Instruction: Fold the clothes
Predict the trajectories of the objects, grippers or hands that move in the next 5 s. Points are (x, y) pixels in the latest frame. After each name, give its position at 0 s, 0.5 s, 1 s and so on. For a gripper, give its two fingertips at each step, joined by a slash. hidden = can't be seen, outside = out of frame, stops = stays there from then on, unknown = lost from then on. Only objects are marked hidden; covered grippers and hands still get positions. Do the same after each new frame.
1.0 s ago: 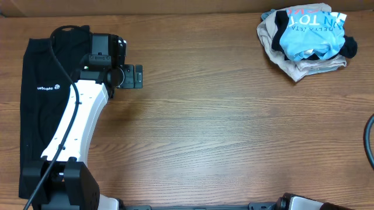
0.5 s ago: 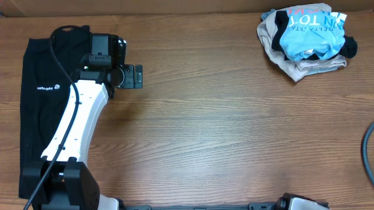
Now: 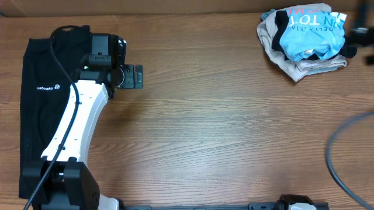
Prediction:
robot's left gripper: (108, 76)/(137, 76) (108, 76)/(137, 76) (108, 76)/(137, 76) (108, 76)/(137, 76) (108, 76)/(137, 76) (108, 76)/(137, 76) (108, 76)/(137, 76) (97, 70)/(130, 69) (84, 107)/(118, 103) (86, 122)/(117, 116) (90, 127)/(121, 122)
robot's right gripper: outside (298, 45)/(342, 38) (273, 99)/(306, 95) (264, 117)/(293, 113) (262, 120)/(291, 117) stops

